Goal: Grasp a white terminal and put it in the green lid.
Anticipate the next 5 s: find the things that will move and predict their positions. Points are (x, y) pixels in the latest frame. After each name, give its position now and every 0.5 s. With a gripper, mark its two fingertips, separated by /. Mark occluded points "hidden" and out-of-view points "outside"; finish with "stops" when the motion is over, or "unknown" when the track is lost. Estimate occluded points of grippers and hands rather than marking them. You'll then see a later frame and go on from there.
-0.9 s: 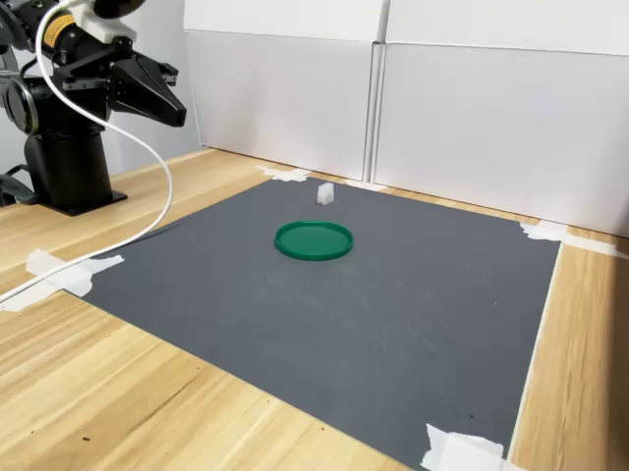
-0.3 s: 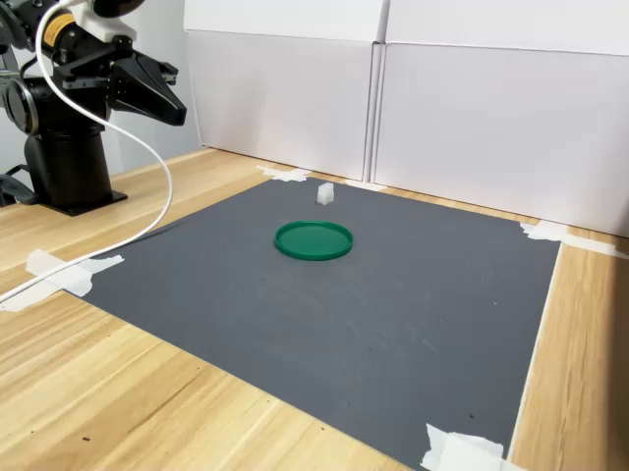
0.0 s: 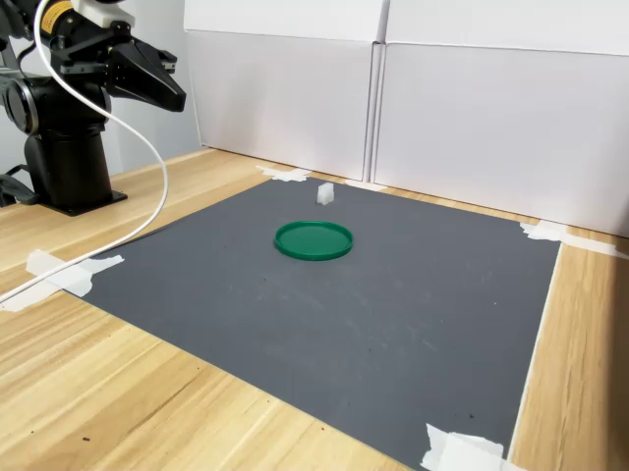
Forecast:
black robot gripper: (180, 105)/(183, 102) (197, 51)/(201, 48) outside outside (282, 40)/(283, 37) (304, 53)/(302, 50) (315, 80)/(299, 80) (331, 100)/(306, 97) (332, 140)/(307, 131) (330, 183)/(307, 170) (331, 201)/(311, 188)

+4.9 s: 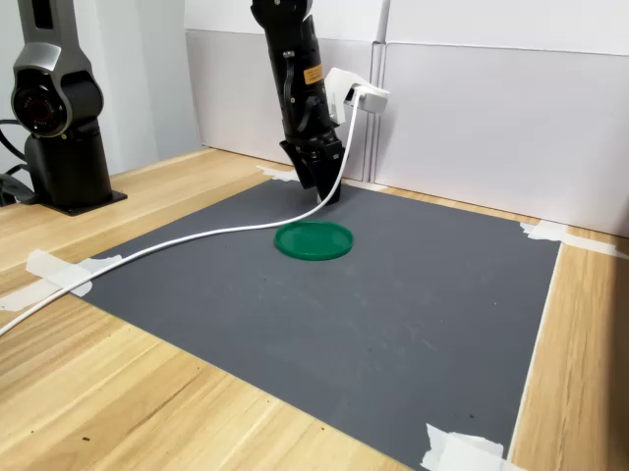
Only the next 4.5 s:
white terminal block: (325, 193) (326, 193) (330, 186) (346, 153) (329, 179) (322, 200) (315, 218) (315, 221) (315, 225) (314, 228)
black robot gripper: (332, 201)/(310, 187) (328, 199)/(318, 192) (326, 192)/(322, 187) (343, 158)/(337, 154) (324, 184)/(318, 181) (318, 206)/(312, 201) (313, 224)/(308, 218) outside outside outside

